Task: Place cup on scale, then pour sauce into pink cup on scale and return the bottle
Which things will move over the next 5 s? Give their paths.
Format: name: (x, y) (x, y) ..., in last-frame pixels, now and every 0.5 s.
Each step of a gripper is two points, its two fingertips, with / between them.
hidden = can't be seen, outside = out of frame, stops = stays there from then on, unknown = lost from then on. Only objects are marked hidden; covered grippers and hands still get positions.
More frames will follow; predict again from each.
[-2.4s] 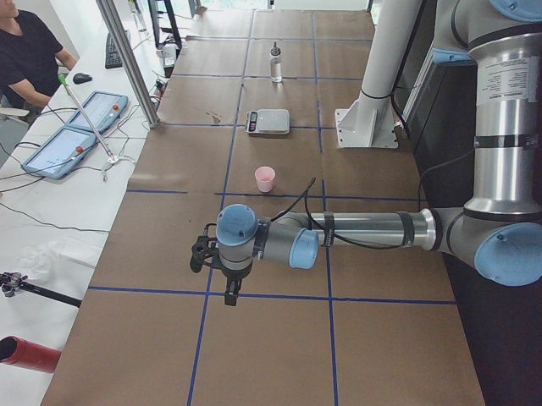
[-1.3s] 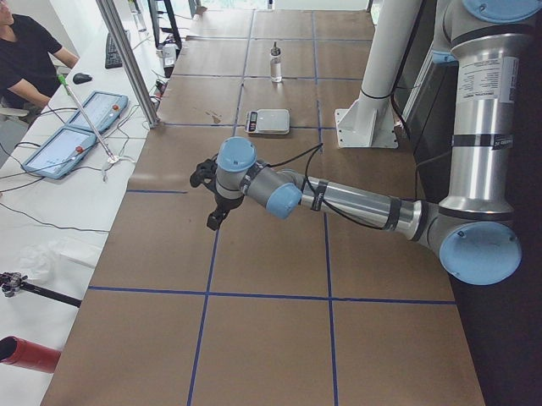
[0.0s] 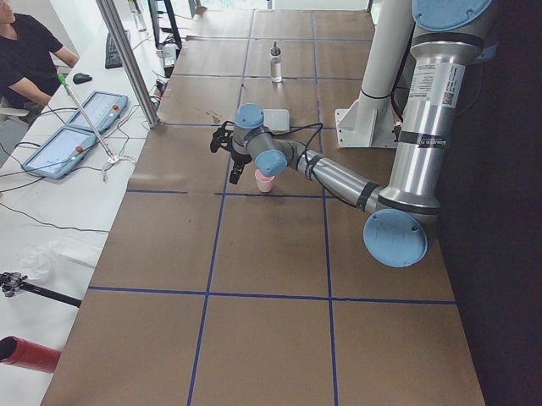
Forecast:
pink cup: (265, 178) (265, 178) (265, 178) (264, 173) (262, 160) (260, 148) (259, 126) (262, 101) (267, 103) (270, 108) (271, 109)
robot's left gripper: (235, 183)/(243, 164) (254, 188)/(257, 169) (261, 189)/(262, 170) (263, 193)/(263, 175) (264, 189)/(264, 179) (263, 172)/(263, 171) (259, 126)/(259, 125) (268, 105)/(268, 105) (270, 107)/(270, 107) (274, 111)/(274, 111) (275, 113)/(274, 112)

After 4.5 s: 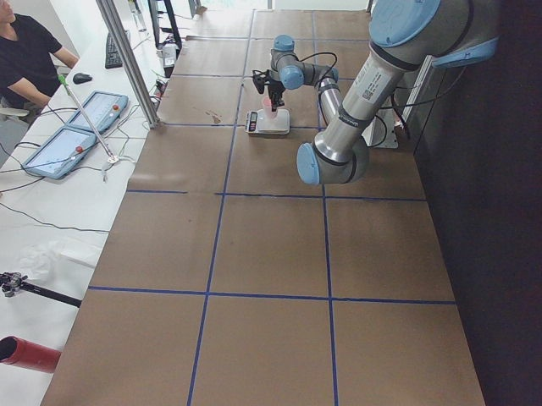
robot's left gripper: (274, 111)/(273, 111) (275, 113)/(274, 112) (279, 113)/(274, 100) (271, 99)/(267, 84) (245, 109)/(245, 92) (213, 133)/(219, 116) (203, 149)/(213, 132) (195, 161)/(207, 144) (194, 166)/(207, 149) stops
robot's right gripper: outside outside outside outside outside (281, 3)/outside (283, 22)/(288, 17) (289, 37)/(292, 31) (292, 55)/(294, 47) (287, 67)/(290, 59) (285, 71)/(287, 62)

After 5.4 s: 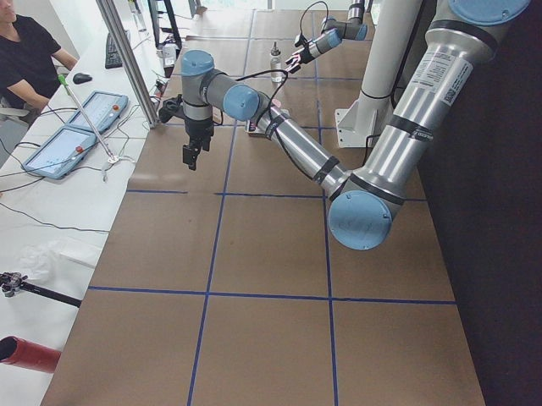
clear glass sauce bottle: (276, 64) (276, 64) (276, 64) (276, 64) (276, 64) (272, 60) (267, 55) (263, 52) (261, 52) (259, 52) (264, 61)
robot's left gripper: (193, 169)/(206, 152) (192, 170)/(205, 152) (192, 170)/(205, 152) (192, 169)/(205, 152) (193, 168)/(205, 150) (193, 167)/(205, 149) (194, 165)/(206, 147) (195, 166)/(206, 148) (193, 170)/(206, 152) (195, 197)/(211, 179) (199, 225)/(216, 205)
robot's right gripper: (283, 73)/(286, 64) (282, 73)/(284, 63) (281, 73)/(283, 63) (279, 76)/(282, 66) (274, 74)/(276, 64) (268, 73)/(271, 63) (264, 70)/(266, 63) (258, 64)/(258, 57) (254, 65)/(252, 55) (253, 64)/(249, 51) (261, 73)/(256, 60)

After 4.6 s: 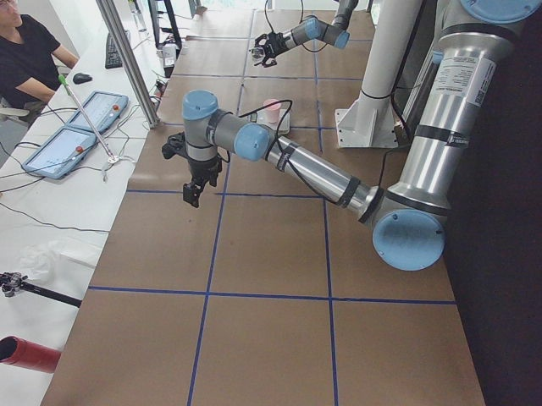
clear glass sauce bottle: (259, 52) (266, 63) (269, 71) (267, 73) (265, 71) (265, 71) (266, 71) (268, 72) (271, 70) (273, 63) (272, 59)
robot's left gripper: (196, 205)/(213, 187) (200, 227)/(217, 207) (201, 232)/(218, 212) (201, 232)/(217, 212) (200, 233)/(216, 212) (199, 233)/(216, 213) (198, 233)/(214, 212) (196, 232)/(212, 211) (195, 231)/(211, 210) (188, 224)/(205, 203) (184, 219)/(202, 199)
robot's right gripper: (254, 65)/(249, 52) (263, 75)/(257, 62) (265, 77)/(259, 66) (261, 75)/(255, 65) (258, 69)/(252, 61) (256, 65)/(251, 57) (256, 66)/(252, 57) (260, 71)/(256, 61) (265, 75)/(260, 63) (268, 73)/(264, 59) (266, 70)/(263, 58)

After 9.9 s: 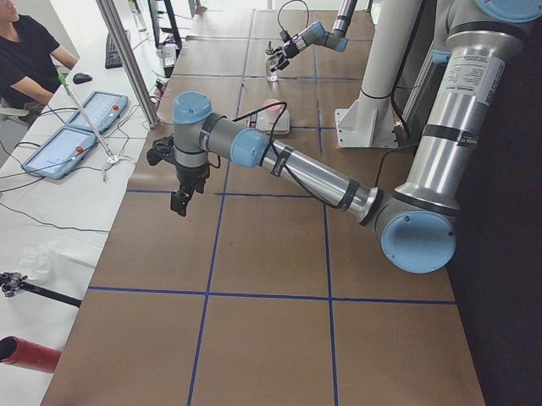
robot's left gripper: (183, 214)/(200, 194) (183, 214)/(200, 193) (183, 214)/(200, 193) (183, 214)/(200, 193) (183, 214)/(200, 193) (183, 213)/(200, 192) (183, 211)/(200, 190) (187, 219)/(204, 198) (191, 268)/(206, 242) (208, 313)/(222, 283) (199, 298)/(214, 270)
robot's right gripper: (270, 71)/(267, 62) (275, 72)/(270, 63) (280, 67)/(276, 58) (291, 62)/(286, 53) (295, 48)/(292, 40) (292, 32)/(290, 25) (284, 17)/(279, 9) (281, 6)/(276, 0) stops

